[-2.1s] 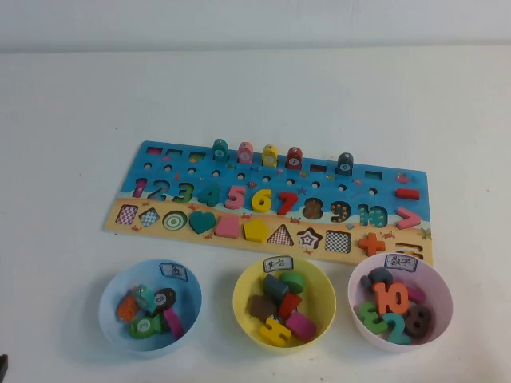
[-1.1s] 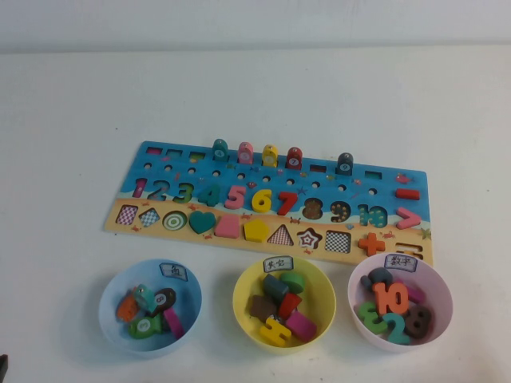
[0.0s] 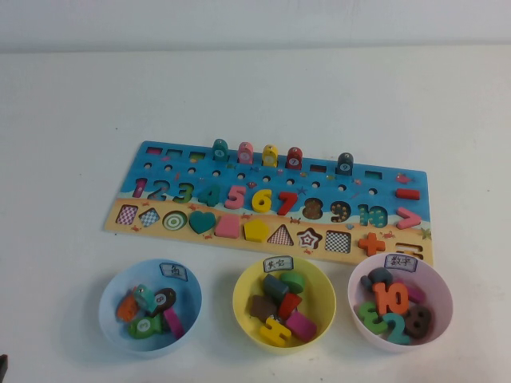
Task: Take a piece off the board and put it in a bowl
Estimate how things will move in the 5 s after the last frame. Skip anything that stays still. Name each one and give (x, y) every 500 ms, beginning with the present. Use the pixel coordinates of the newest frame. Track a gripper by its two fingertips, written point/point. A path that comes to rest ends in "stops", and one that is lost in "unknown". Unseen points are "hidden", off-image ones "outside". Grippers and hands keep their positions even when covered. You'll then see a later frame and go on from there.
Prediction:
black robot gripper: outside outside (465, 183)/(485, 205) (450, 183)/(469, 202) (423, 183)/(443, 198) (408, 185)/(424, 196) (410, 189)/(415, 200) (408, 189)/(412, 200) stops

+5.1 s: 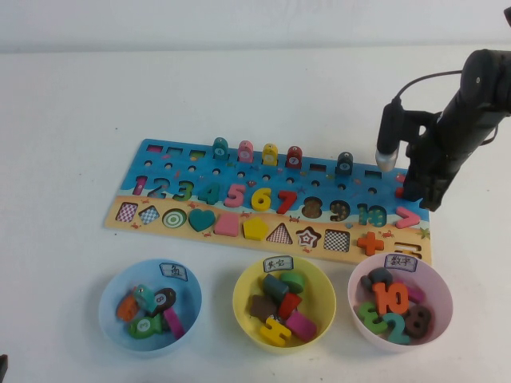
red minus-sign block: (406, 193) (405, 194) (404, 194) (401, 183) (394, 153) (275, 291) (270, 315) stops
black robot gripper: (407, 189)/(410, 199) (407, 190)/(409, 200) (406, 190)/(409, 200) (403, 179)/(406, 189) (397, 149)/(402, 160) (277, 287)/(283, 298) (271, 283)/(293, 304) (311, 255)/(340, 277) (374, 275)/(382, 287) outside outside

